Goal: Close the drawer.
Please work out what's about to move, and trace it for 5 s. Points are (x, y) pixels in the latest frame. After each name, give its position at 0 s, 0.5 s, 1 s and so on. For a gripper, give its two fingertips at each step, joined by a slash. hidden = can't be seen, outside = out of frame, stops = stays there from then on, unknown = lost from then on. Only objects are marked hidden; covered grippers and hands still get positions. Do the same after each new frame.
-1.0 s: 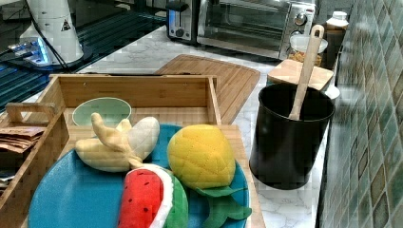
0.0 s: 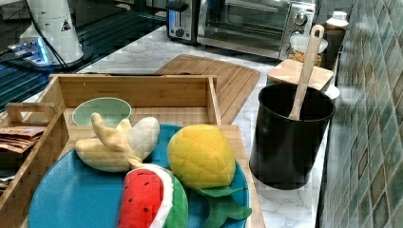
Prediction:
wooden drawer with black handle: (134, 106) (134, 106) (134, 106) (134, 106) (134, 106) (134, 106) (134, 106) (134, 106) (134, 106) (132, 114) (129, 122)
light green bowl: (102, 114) (102, 114) (102, 114) (102, 114) (102, 114) (102, 114) (102, 114) (102, 114) (102, 114) (98, 124) (94, 134)
robot gripper: outside outside (179, 37)/(180, 33) (176, 48)/(177, 44) (156, 63)/(156, 60) (146, 72)/(147, 69) (146, 77)/(147, 74) (144, 80)/(145, 77) (140, 81)/(141, 78) (146, 88)/(147, 85) (152, 95)/(153, 92)

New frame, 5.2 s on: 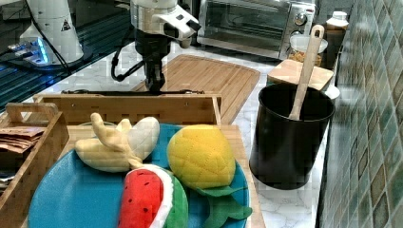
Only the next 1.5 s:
wooden drawer with black handle: (128, 125) (126, 136) (124, 147) (122, 156)
robot gripper: (154, 98)/(155, 95) (150, 108)/(150, 105) (145, 118)/(145, 115) (141, 127)/(142, 123)

